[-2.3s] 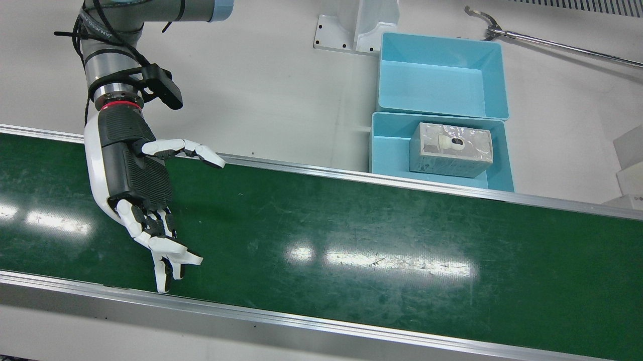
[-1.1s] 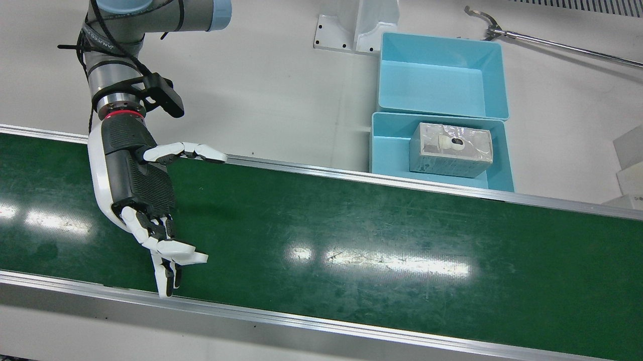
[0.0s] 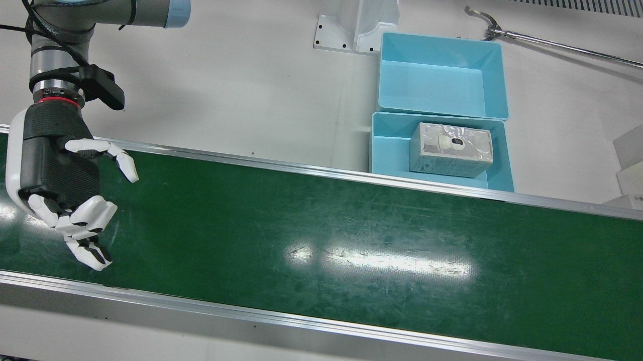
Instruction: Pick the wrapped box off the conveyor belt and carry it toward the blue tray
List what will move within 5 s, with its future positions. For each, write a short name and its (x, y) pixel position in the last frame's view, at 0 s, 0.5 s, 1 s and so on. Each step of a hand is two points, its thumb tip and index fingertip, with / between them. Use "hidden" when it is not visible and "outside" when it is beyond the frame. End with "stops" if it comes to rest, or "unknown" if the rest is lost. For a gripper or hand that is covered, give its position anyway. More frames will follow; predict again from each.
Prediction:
plastic-wrapped white box: hidden hidden hidden hidden hidden (642, 265) (641, 264) (639, 264) (633, 261) (624, 258) (614, 254)
five-fingered robot hand: (136, 180)/(115, 208) (132, 176)/(110, 220) (126, 160)/(105, 233) (116, 128)/(98, 247) (109, 102)/(92, 259) (109, 103)/(92, 259) (119, 108)/(94, 260) (129, 113)/(95, 262) (134, 115)/(98, 262) (137, 116)/(102, 262) (141, 121)/(105, 261)

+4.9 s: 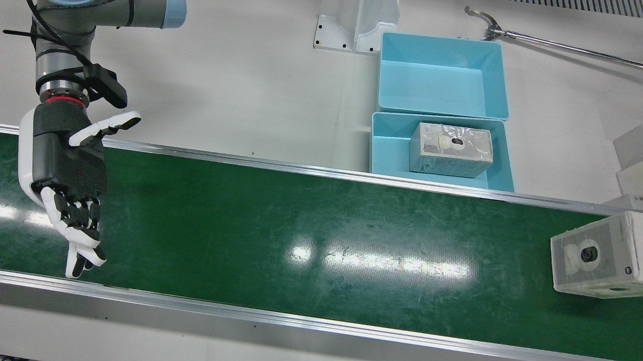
plastic-wrapped white box: (617, 255) (599, 252) (581, 249) (562, 246) (541, 244) (520, 241) (498, 238) (477, 235) (458, 232) (437, 229) (416, 226)
five-fingered robot hand: (140, 117)/(104, 262) (149, 138)/(111, 260) (157, 154)/(118, 257) (161, 148)/(125, 254) (164, 141)/(130, 253) (167, 134)/(135, 252) (169, 134)/(138, 252) (169, 133)/(139, 250) (169, 134)/(140, 248) (173, 136)/(145, 248) (176, 137)/(150, 247)

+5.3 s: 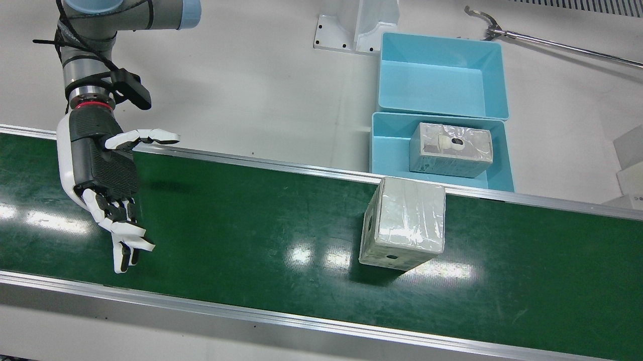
plastic-wrapped white box: (403, 225) (382, 221) (361, 218) (338, 216) (315, 213) (293, 210) (272, 206) (251, 203) (231, 201) (216, 198) (206, 194)
five-fingered robot hand: (179, 138)/(154, 247) (178, 142)/(154, 248) (180, 145)/(157, 249) (189, 148)/(168, 250) (199, 152)/(179, 251) (204, 152)/(185, 251) (208, 153)/(190, 251) (215, 153)/(196, 252) (218, 153)/(204, 251) (218, 155)/(209, 245) (215, 159)/(212, 234)

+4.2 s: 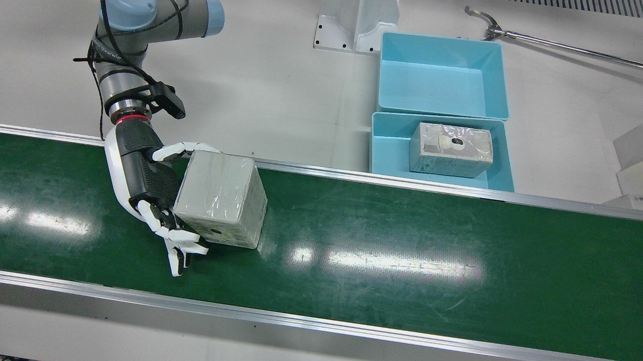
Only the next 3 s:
plastic-wrapped white box: (222, 200) (212, 196) (202, 193) (241, 146) (306, 134) (379, 132) (451, 131)
five-fingered robot hand: (219, 152)/(207, 251) (217, 156)/(210, 240) (214, 160)/(214, 230) (230, 122)/(251, 188) (290, 109)/(315, 170) (362, 103)/(385, 158) (434, 97)/(456, 146)

